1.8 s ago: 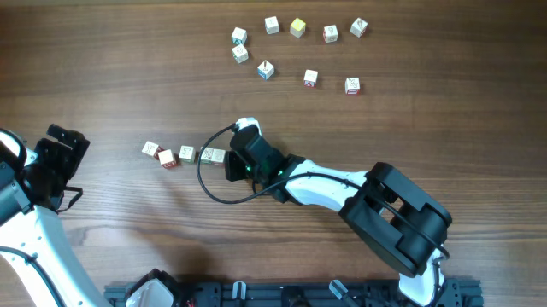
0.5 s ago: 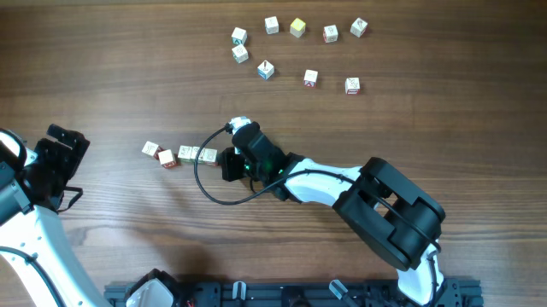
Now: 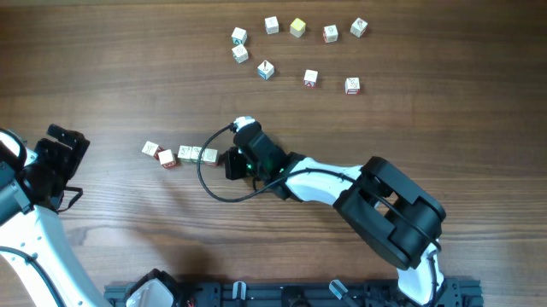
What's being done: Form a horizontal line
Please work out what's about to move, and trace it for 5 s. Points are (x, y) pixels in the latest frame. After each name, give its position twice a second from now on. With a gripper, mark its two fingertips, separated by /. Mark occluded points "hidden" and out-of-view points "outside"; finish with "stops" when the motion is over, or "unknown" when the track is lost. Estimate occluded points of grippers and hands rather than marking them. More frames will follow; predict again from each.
robot's left gripper: (61, 176)/(81, 135) (61, 176)/(81, 135) (61, 176)/(81, 135) (55, 170)/(75, 129) (53, 161)/(73, 122) (131, 174)/(131, 173) (146, 174)/(146, 174) (172, 179)/(172, 179) (168, 169)/(169, 169) (166, 162)/(167, 162) (170, 173)/(170, 173)
robot's right gripper: (224, 156)/(225, 156) (218, 155)/(219, 155) (223, 156)/(223, 156) (250, 139)/(250, 139) stops

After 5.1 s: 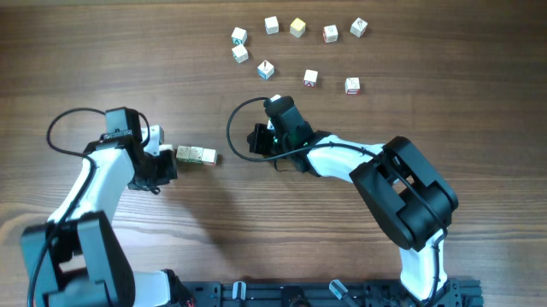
robot's left gripper: (170, 175)/(170, 175) (119, 148)/(119, 148) (123, 145)/(123, 145) (135, 140)/(135, 140) (137, 141)/(137, 141) (142, 144)/(142, 144) (148, 147)/(148, 147) stops
robot's right gripper: (250, 139)/(251, 139) (250, 139)/(251, 139) (250, 139)/(251, 139) (249, 138)/(251, 139) (249, 138)/(251, 139) (249, 138)/(251, 139) (249, 138)/(251, 139) (249, 138)/(251, 139) (249, 138)/(251, 139) (245, 151)/(245, 151) (234, 162)/(234, 162)

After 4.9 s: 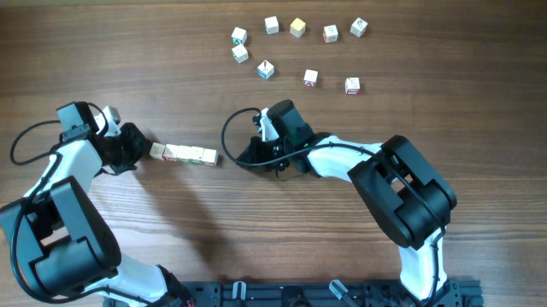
robot's left gripper: (150, 143)/(150, 143) (142, 145)/(142, 145) (142, 144)/(142, 144) (143, 145)/(143, 145) (146, 148)/(146, 148) (151, 151)/(151, 151) (152, 153)/(152, 153) stops
robot's right gripper: (237, 162)/(238, 162) (231, 164)/(231, 164) (227, 162)/(227, 162) (225, 159)/(225, 159) (219, 160)/(219, 160) (218, 161)/(218, 161) (218, 160)/(218, 160) (218, 160)/(218, 160) (218, 159)/(219, 159) (220, 160)/(222, 160) (227, 159)/(227, 159)

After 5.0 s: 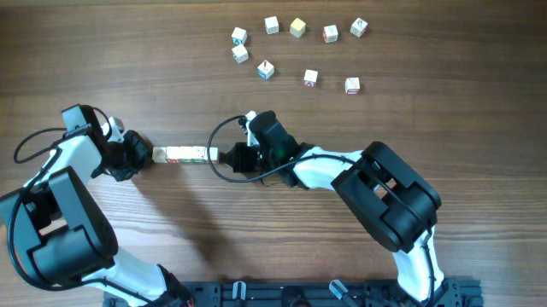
robot's left gripper: (153, 156)/(153, 156) (137, 161)/(137, 161) (130, 131)/(130, 131) (150, 105)/(150, 105) (143, 113)/(143, 113) stops
robot's right gripper: (227, 159)/(227, 159) (227, 159)/(228, 159) (232, 155)/(232, 155) (237, 147)/(237, 147) (228, 152)/(228, 152) (223, 156)/(223, 156) (223, 154)/(223, 154) (221, 152)/(221, 152) stops

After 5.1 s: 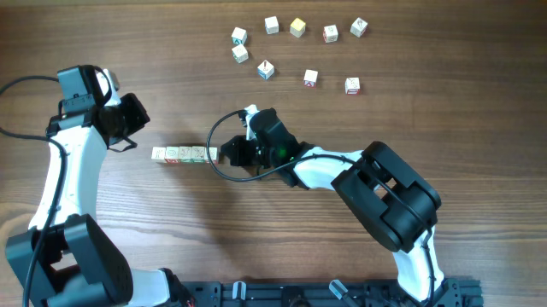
robot's left gripper: (142, 115)/(142, 115) (172, 108)/(172, 108) (191, 124)/(191, 124) (193, 129)/(193, 129) (195, 129)/(195, 129) (201, 130)/(201, 130) (204, 137)/(205, 137) (204, 140)/(204, 140) stops
robot's right gripper: (223, 148)/(223, 148) (253, 135)/(253, 135) (259, 131)/(259, 131) stops

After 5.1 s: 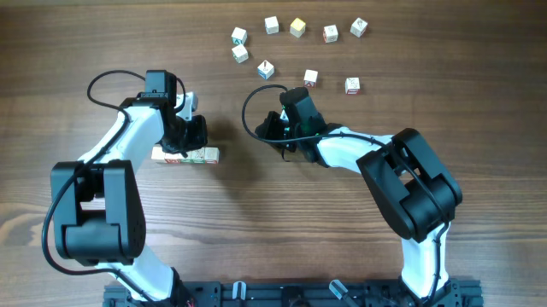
robot's left gripper: (204, 142)/(204, 142) (203, 132)/(203, 132) (178, 91)/(178, 91) (129, 145)/(182, 144) (135, 168)/(186, 165) stops
robot's right gripper: (259, 131)/(259, 131) (259, 131)/(259, 131) (288, 133)/(289, 133) (329, 126)/(375, 126) (365, 165)/(414, 165) (365, 166)/(415, 166) (371, 173)/(421, 170) (431, 142)/(481, 153) (455, 132)/(485, 141) (461, 148)/(434, 160) (424, 147)/(426, 162)

